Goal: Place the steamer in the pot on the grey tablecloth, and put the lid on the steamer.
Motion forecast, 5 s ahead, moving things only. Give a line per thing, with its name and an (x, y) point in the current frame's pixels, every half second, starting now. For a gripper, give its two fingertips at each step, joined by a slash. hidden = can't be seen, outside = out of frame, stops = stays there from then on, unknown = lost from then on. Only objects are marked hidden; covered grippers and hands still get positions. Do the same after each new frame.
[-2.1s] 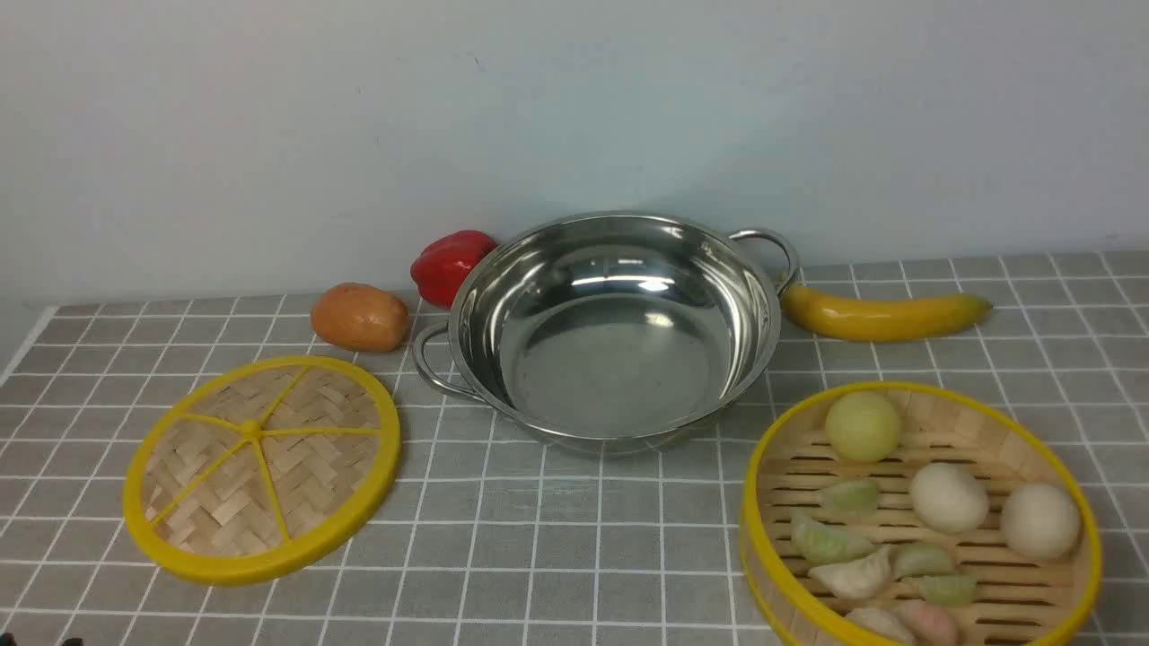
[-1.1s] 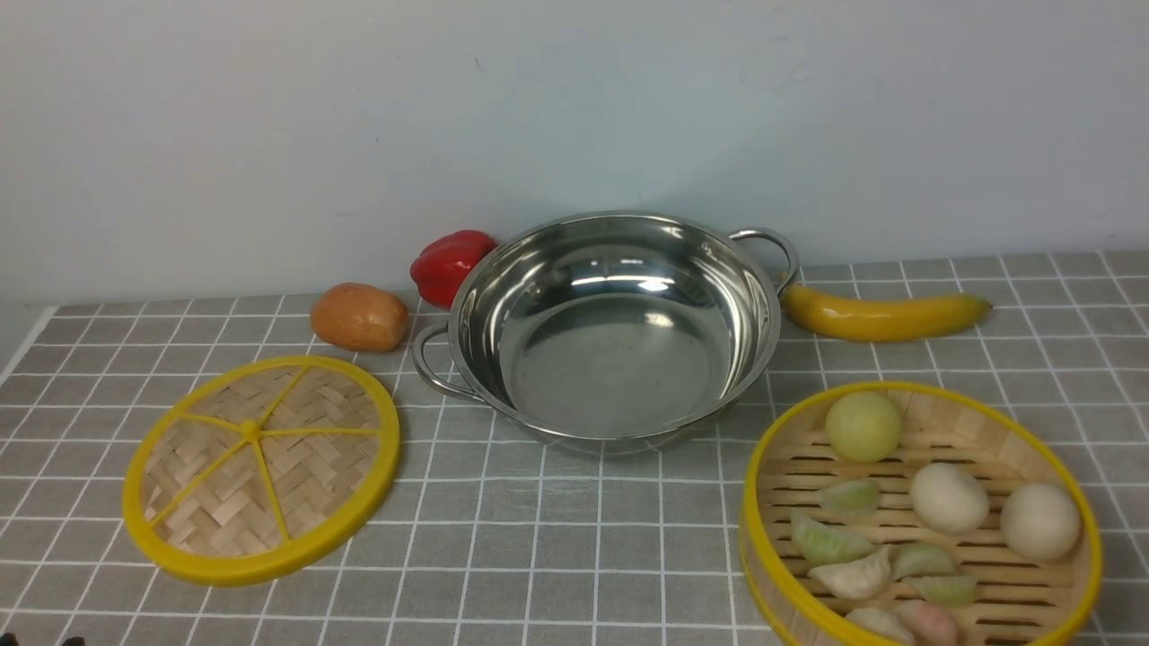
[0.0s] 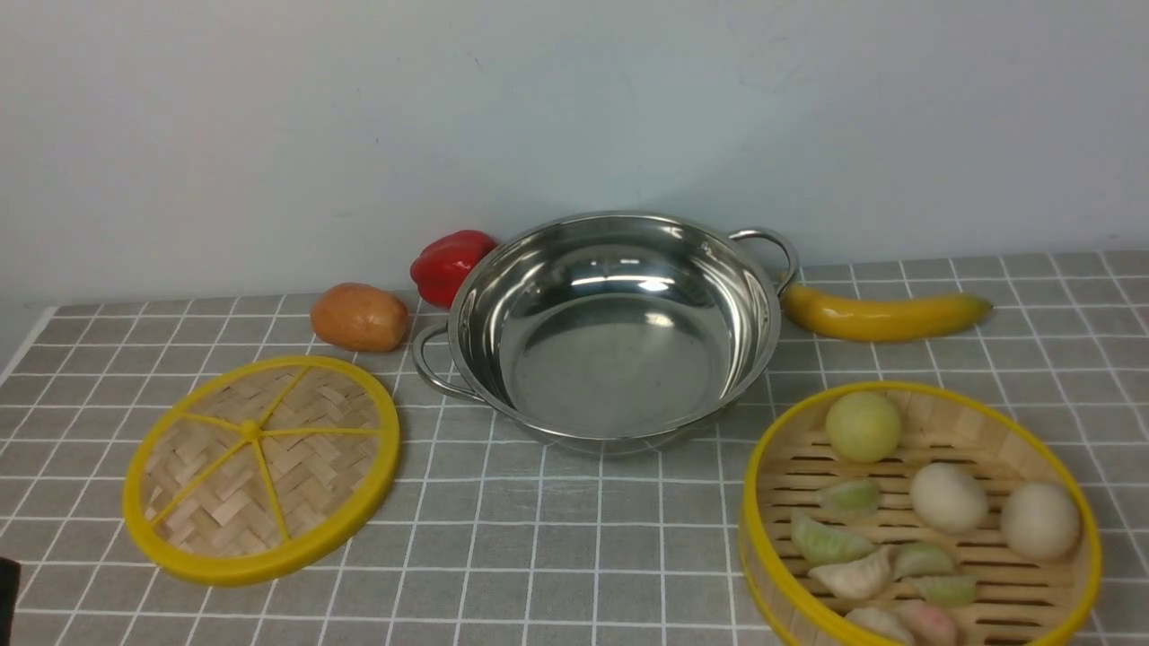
bamboo steamer with buns and dumplings: (921, 526) (921, 526) (921, 526) (920, 552) (934, 533) (903, 439) (801, 328) (614, 278) (610, 313) (613, 325) (616, 325)
robot's left gripper: outside outside/(21, 573) (8, 596)/(32, 577) (10, 597)/(34, 577) (9, 597)/(35, 578) (8, 597)/(36, 578) (7, 596)/(38, 579) (7, 596)/(38, 579) (7, 596)/(39, 579) (6, 596)/(38, 579) outside/(16, 569)
robot's right gripper: outside outside (1091, 578)/(1136, 596) (1079, 581)/(1108, 591) (1104, 564)/(1125, 569) (1121, 377)/(1145, 381) (953, 269)/(972, 272) (732, 201)/(748, 204) (720, 277)/(735, 278) (718, 292)/(734, 295) (684, 277)/(744, 289)

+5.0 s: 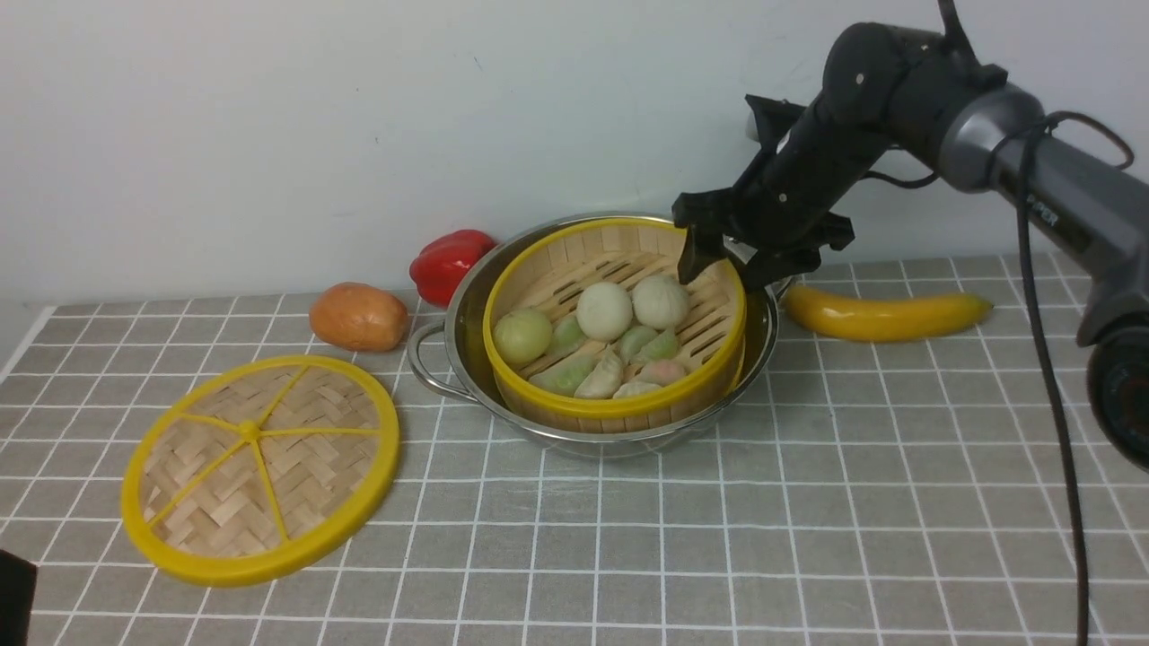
woven lid with yellow rim: (262, 468) (262, 468) (262, 468) (262, 468) (262, 468) (262, 468) (237, 415) (330, 301) (544, 261) (594, 290) (610, 302)
robot's left gripper: outside/(16, 569) (64, 441)/(111, 429) (168, 358)/(209, 353) (198, 384)/(235, 382) (235, 407)/(270, 406) (244, 435)/(277, 434) (210, 415)/(228, 416) (221, 216)/(241, 217) (540, 264)/(555, 271) (582, 267)/(596, 274) (589, 274)/(603, 282)
robot's right gripper: (684, 277)/(744, 289) (753, 123)/(826, 121) outside outside outside outside outside outside outside outside outside

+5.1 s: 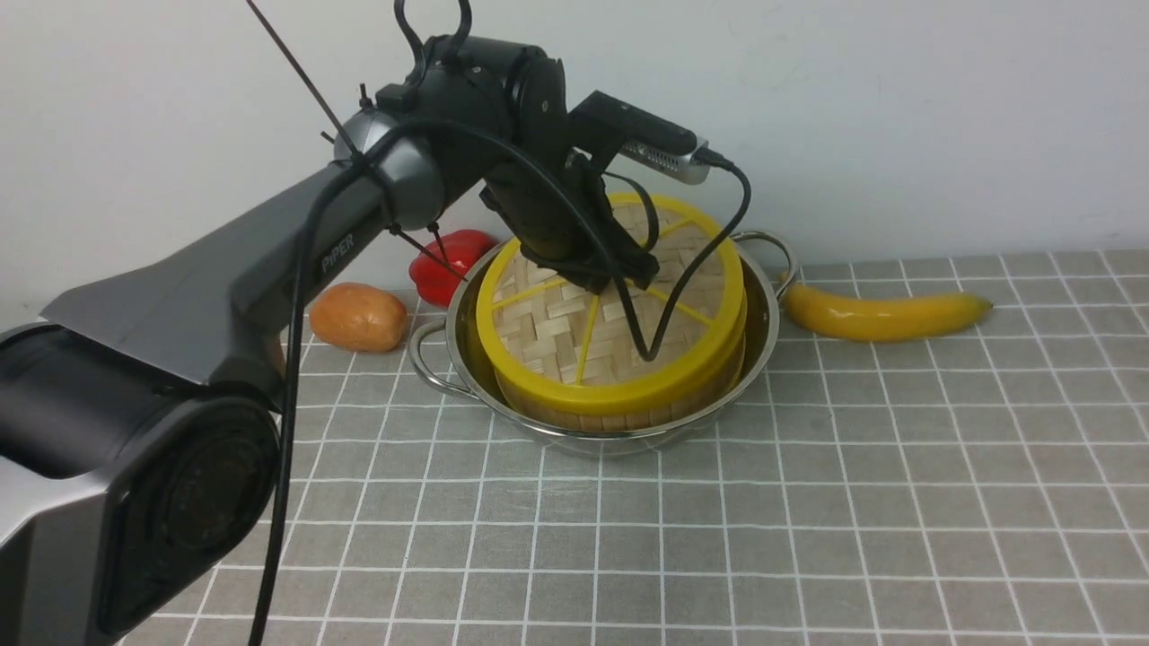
woven lid with yellow rim: (610, 303) (609, 293) (616, 273) (613, 234) (615, 202) (600, 192) (583, 154) (578, 156) (592, 219) (605, 282) (610, 294)
robot's left gripper: (590, 274)/(604, 281) (589, 261)/(603, 268) (594, 251)/(608, 259) (587, 189)/(602, 196) (587, 181)/(602, 188) (571, 177)/(586, 184) (567, 119)/(584, 126) (527, 148)/(545, 155) (556, 244)/(571, 252) (581, 254)/(596, 261) (589, 267)/(603, 274)

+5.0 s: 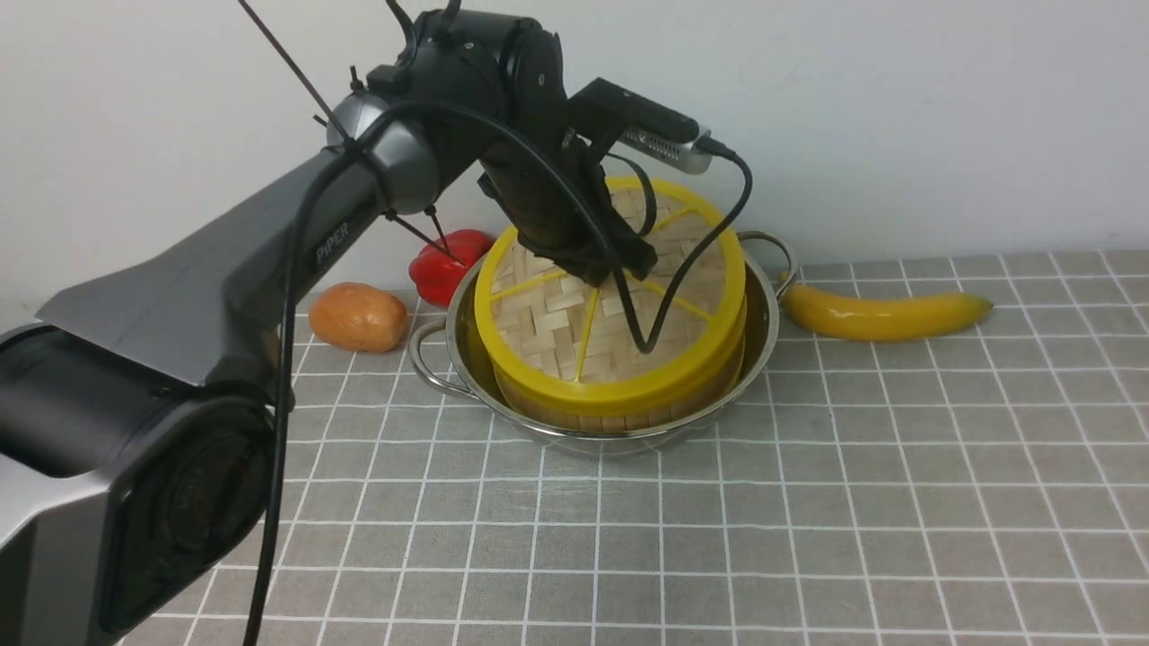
robot's left gripper: (589, 267)/(603, 274) (594, 278)/(607, 286) (595, 276)/(609, 283) (596, 275)/(609, 283) (602, 275)/(616, 282) (606, 278)/(620, 285) (608, 279)/(621, 286) (581, 246)/(633, 276) (506, 64)/(514, 68) (374, 273)/(374, 273) (343, 495)/(344, 496)

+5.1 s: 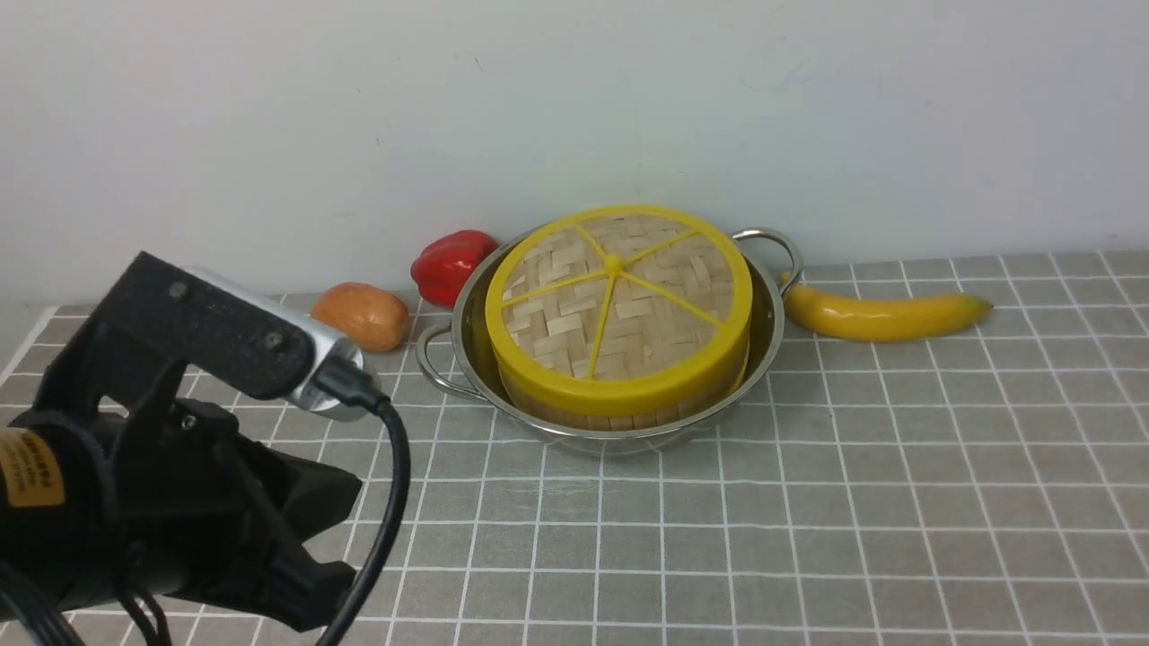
robot's left gripper: (340, 493)/(342, 494) (208, 470)/(214, 474) (50, 642)/(62, 644) outside outside outside outside outside stops

